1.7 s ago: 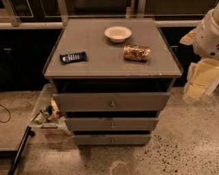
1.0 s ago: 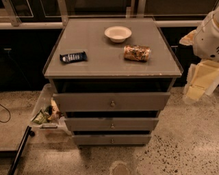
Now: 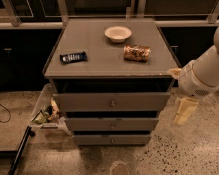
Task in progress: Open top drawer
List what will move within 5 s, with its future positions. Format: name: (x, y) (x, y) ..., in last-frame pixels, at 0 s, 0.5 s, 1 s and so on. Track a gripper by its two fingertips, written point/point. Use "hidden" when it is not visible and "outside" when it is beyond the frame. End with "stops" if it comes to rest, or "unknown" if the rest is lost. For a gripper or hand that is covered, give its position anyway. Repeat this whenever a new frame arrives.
robot gripper: (168, 71)/(177, 124) (165, 76)/(174, 125) (162, 81)/(171, 126) (158, 85)/(167, 127) (151, 87)/(160, 128) (145, 87)/(154, 127) (142, 86)/(150, 125) (140, 86)/(148, 124) (139, 86)/(146, 124) (137, 86)/(145, 123) (137, 86)/(142, 120)

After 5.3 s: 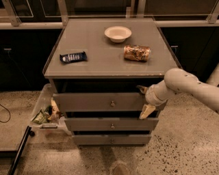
gray top drawer: (112, 95) (112, 96) (112, 97) (112, 98) (112, 100) (112, 102) (112, 103) (112, 103) (112, 104) (112, 106) (112, 109)
robot gripper: (137, 86)/(141, 118) (136, 91)/(138, 109) (137, 93)/(137, 107) (137, 95)/(138, 109) (137, 98)/(138, 111) (138, 100)/(138, 114) (138, 102)/(139, 116) (138, 103)/(139, 118) (139, 104)/(142, 125) (143, 108)/(144, 123) (144, 113)/(146, 126)

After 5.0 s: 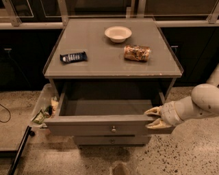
gray top drawer: (112, 109) (112, 109) (112, 110) (112, 111) (112, 111) (112, 112) (112, 112) stops
robot gripper: (144, 113)/(146, 126) (144, 113)/(146, 126) (145, 115)/(146, 129) (146, 116)/(147, 130) (145, 117)/(147, 131) (145, 118)/(147, 132) (144, 119)/(146, 133) (145, 120)/(146, 134) stops

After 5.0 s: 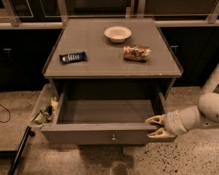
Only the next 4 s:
robot gripper: (145, 121)/(147, 135) (146, 123)/(147, 137) (146, 124)/(148, 138) (147, 124)/(148, 138) (146, 124)/(148, 138) (147, 124)/(150, 143) (147, 125)/(153, 148) (144, 107)/(160, 150) (144, 90)/(157, 141)

